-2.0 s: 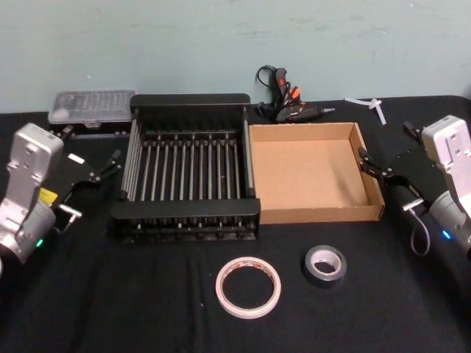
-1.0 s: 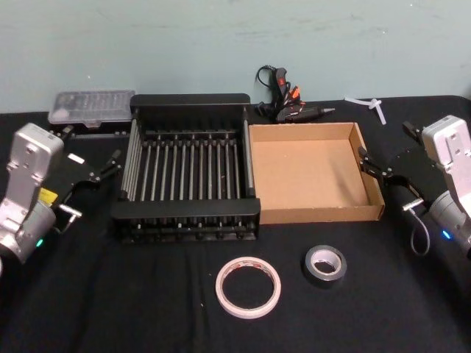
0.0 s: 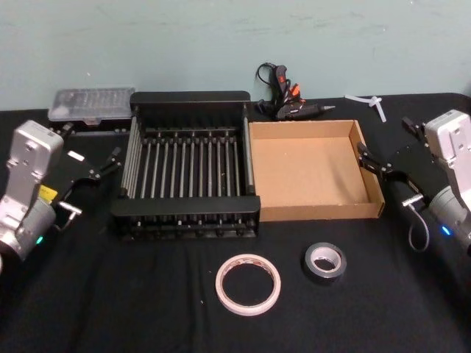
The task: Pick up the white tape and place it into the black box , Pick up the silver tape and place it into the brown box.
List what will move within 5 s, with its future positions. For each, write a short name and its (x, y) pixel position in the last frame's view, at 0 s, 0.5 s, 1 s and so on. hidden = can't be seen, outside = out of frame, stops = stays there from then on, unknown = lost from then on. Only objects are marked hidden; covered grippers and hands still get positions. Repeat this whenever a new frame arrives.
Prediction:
robot's right gripper: (387, 134) (381, 132) (370, 143) (359, 177) (355, 210) (351, 232) (349, 240) (346, 243) stops

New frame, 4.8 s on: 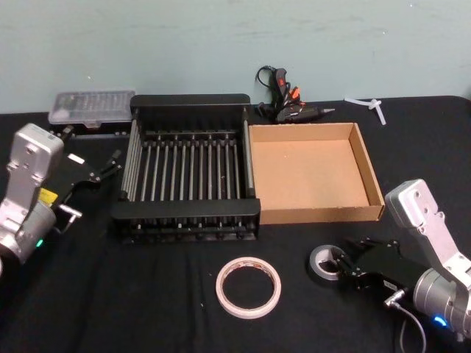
silver tape roll: (328, 265) (330, 263) (331, 245) (327, 194) (318, 151) (308, 129) (304, 145) (302, 152) (304, 159) stops
robot's right gripper: (346, 243) (347, 244) (349, 228) (349, 178) (340, 131) (327, 112) (318, 128) (316, 135) stops

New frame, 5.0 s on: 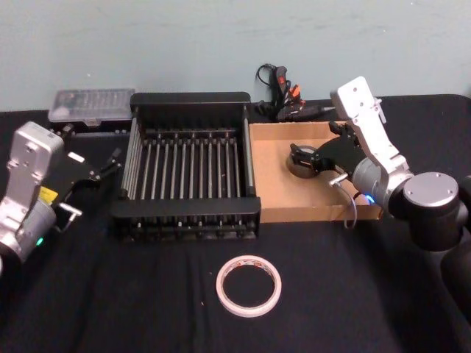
robot's right gripper: (315, 134) (321, 134) (326, 162) (311, 218) (289, 238) (269, 241) (264, 248) (263, 253) stops

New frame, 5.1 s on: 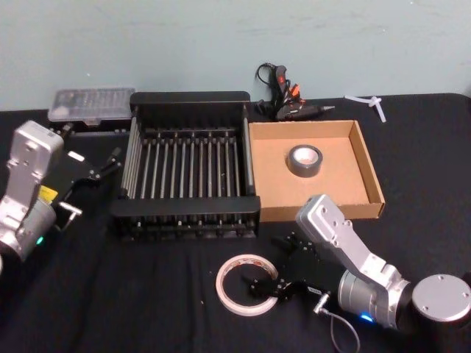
white tape roll: (248, 286) (248, 286) (248, 286) (251, 287) (251, 279) (248, 245) (233, 185) (209, 152) (193, 148) (193, 156) (198, 183)
robot's right gripper: (265, 255) (264, 255) (264, 255) (266, 255) (267, 246) (266, 211) (255, 151) (232, 116) (216, 125) (215, 133) (213, 131)

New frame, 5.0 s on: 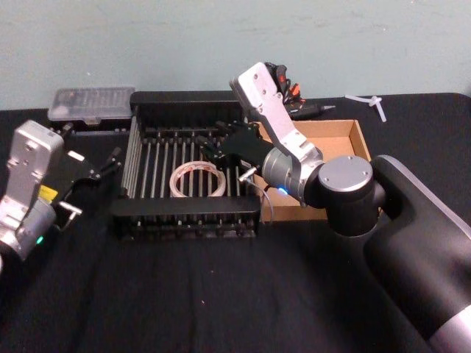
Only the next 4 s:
robot's right gripper: (213, 131) (213, 131) (214, 130) (245, 107) (310, 106) (336, 141) (338, 159) stops

